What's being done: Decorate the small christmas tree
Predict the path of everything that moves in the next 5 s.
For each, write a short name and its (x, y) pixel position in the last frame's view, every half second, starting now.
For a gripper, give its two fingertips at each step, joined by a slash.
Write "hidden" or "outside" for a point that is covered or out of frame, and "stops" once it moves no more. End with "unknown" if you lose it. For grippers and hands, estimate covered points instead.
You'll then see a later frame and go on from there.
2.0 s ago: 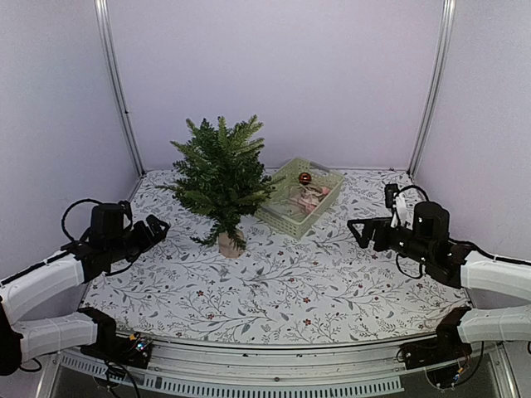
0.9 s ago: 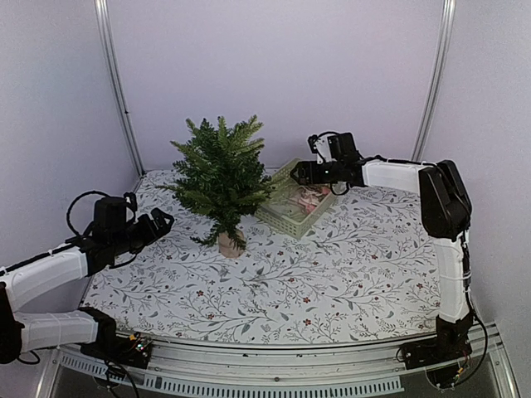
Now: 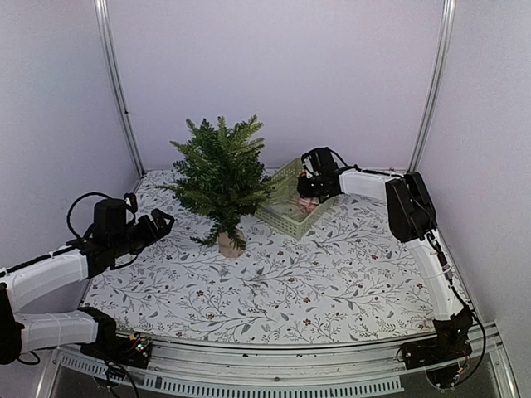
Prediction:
clear string lights with battery box: (294, 201) (295, 199) (301, 181) (311, 157) (331, 123) (375, 106) (365, 170) (370, 247) (374, 261) (377, 264) (377, 265)
robot's left gripper: (153, 234)/(174, 219) (153, 234)/(174, 220) (154, 234)/(175, 219) (155, 231)/(177, 216) (159, 225)/(181, 210) (159, 220)/(182, 206) (158, 222)/(181, 211) (163, 229)/(187, 219) (166, 235)/(190, 225) (169, 232)/(190, 220) (175, 233)/(194, 223)
robot's right gripper: (299, 189)/(307, 188) (303, 184)/(303, 184) (303, 153)/(304, 153) (312, 118)/(313, 118) (338, 79)/(339, 79) (392, 46)/(392, 46) (385, 111)/(385, 111) (374, 208)/(374, 208) (366, 224)/(386, 227) (326, 185)/(346, 182) (275, 202)/(289, 193)

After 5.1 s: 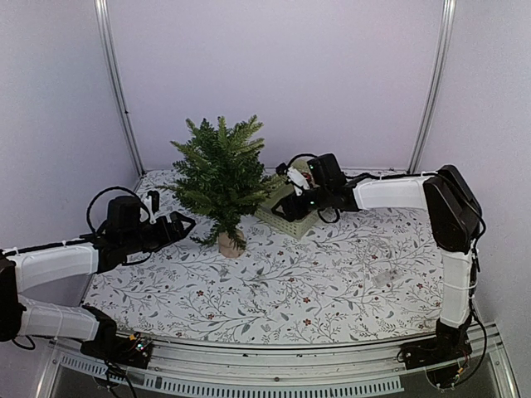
small green christmas tree: (222, 180) (222, 180) (222, 180) (222, 180) (251, 173) (261, 170) stops
light green plastic basket: (300, 197) (326, 199) (357, 201) (379, 201) stops
clear string lights with battery box: (377, 265) (377, 265) (377, 265) (377, 265) (377, 265) (377, 265) (377, 265) (376, 267) (359, 265) (331, 267) (330, 268)
shiny red ball ornament: (304, 178) hidden hidden hidden hidden (397, 192) stops
robot's left gripper: (175, 234)/(195, 223) (178, 237)/(197, 227) (188, 244)/(204, 235) (213, 241)/(223, 235) (241, 235)/(247, 231) (244, 233)/(257, 226) (221, 220)/(238, 213) (201, 214)/(219, 208) (214, 222)/(229, 238) (265, 276)/(275, 298) (276, 289)/(283, 303)
robot's right gripper: (272, 212)/(285, 202) (279, 219)/(286, 214) (328, 213)/(334, 211) (347, 207)/(361, 206) (342, 230)/(355, 228) (344, 263)/(359, 261) (355, 280)/(369, 280) (353, 278)/(356, 278) (345, 248)/(345, 248) (346, 237)/(346, 237) (347, 237)/(348, 237)

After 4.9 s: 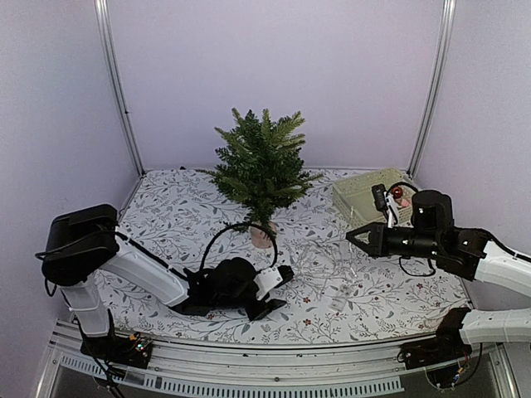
clear string lights with battery box: (330, 267) (328, 270) (316, 260) (307, 245) (295, 230) (291, 226) (289, 226) (284, 218) (294, 180) (298, 171) (299, 173)
robot's left gripper: (276, 286)/(285, 303) (279, 287)/(279, 287) (270, 225)/(270, 225) (264, 180)/(264, 180) (236, 146)/(236, 146) (228, 137)/(228, 137) (224, 130)/(224, 130) (209, 109)/(209, 109) (184, 67)/(184, 67) (190, 58)/(190, 58) (196, 81)/(196, 81)
robot's right gripper: (347, 236)/(347, 236) (346, 250)/(349, 250) (335, 268)/(349, 259) (320, 285)/(333, 253) (304, 271)/(318, 235) (305, 268)/(321, 238) (292, 276)/(302, 253) (294, 248)/(294, 248) (321, 151)/(321, 150) (331, 96)/(331, 96) (319, 105)/(319, 105)

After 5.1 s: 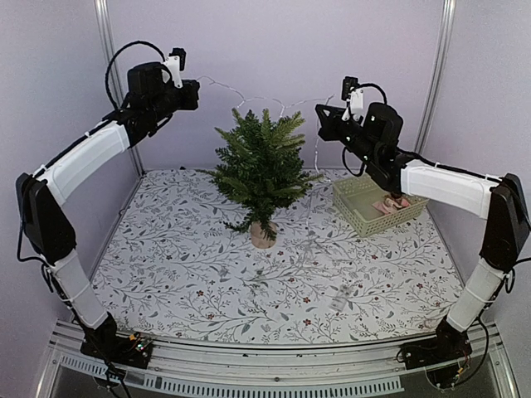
clear string lights with battery box: (299, 173) (298, 189) (302, 188) (302, 191) (302, 192) (301, 192) stops
robot's left gripper: (197, 86)/(197, 86) (195, 98)/(195, 98) (233, 123)/(233, 123) (248, 163)/(248, 163) (251, 172)/(251, 172) (228, 158)/(240, 168) (185, 125)/(195, 132) (212, 123)/(219, 129) (210, 125)/(210, 125) (197, 130)/(197, 130) (216, 128)/(216, 128)
robot's right gripper: (318, 108)/(318, 108) (311, 133)/(311, 133) (314, 125)/(314, 125) (313, 128)/(313, 128) stops

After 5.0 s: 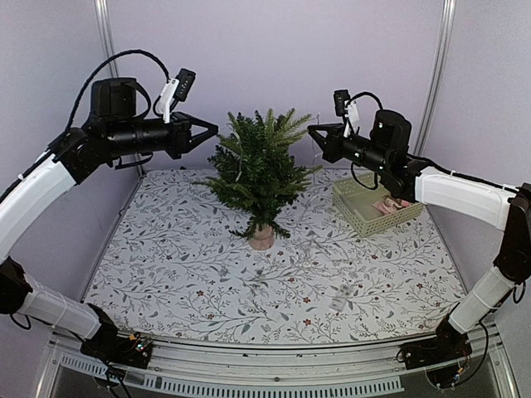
clear string lights with battery box: (299, 190) (298, 194) (297, 197) (297, 200) stops
robot's left gripper: (217, 130)/(217, 130) (227, 153)/(227, 153) (220, 156)/(226, 159) (203, 148)/(221, 159) (190, 160)/(208, 182) (217, 199)/(234, 228) (217, 204)/(234, 230) (217, 206)/(233, 230) (219, 210)/(235, 233) (233, 233)/(248, 256) (259, 247)/(270, 262)
robot's right gripper: (310, 129)/(310, 129) (308, 129)/(308, 129) (307, 146)/(314, 142) (321, 160)/(338, 152) (334, 200)/(348, 197) (318, 210)/(324, 213) (298, 216)/(302, 220) (290, 215)/(293, 218) (288, 222)/(289, 222) (299, 210)/(299, 210) (305, 188)/(305, 188)

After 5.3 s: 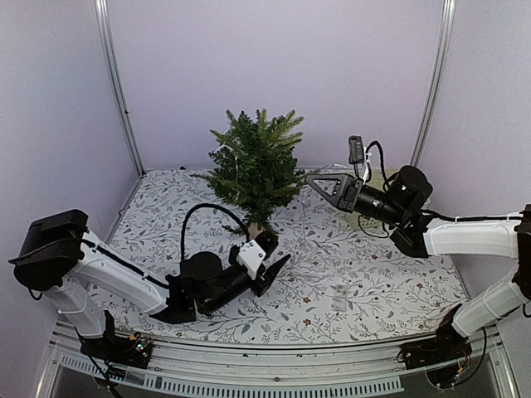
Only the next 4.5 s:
clear string lights with battery box: (300, 204) (300, 202) (300, 202) (298, 203) (296, 205) (295, 209) (293, 214) (292, 216) stops
robot's left gripper: (275, 241)/(289, 257) (292, 241)/(304, 254) (302, 237)/(311, 247) (308, 236)/(313, 243) (310, 237)/(310, 237) (304, 225)/(304, 225) (300, 228)/(300, 228) (298, 226)/(298, 226) (296, 224)/(296, 224) (296, 216)/(296, 216)
robot's right gripper: (307, 179)/(307, 179) (306, 173)/(306, 173) (306, 168)/(306, 168) (305, 169)/(305, 169) (306, 169)/(305, 169) (312, 195)/(314, 192) (326, 250)/(330, 237) (330, 275)/(332, 255) (344, 272)/(347, 254) (320, 286)/(325, 272)

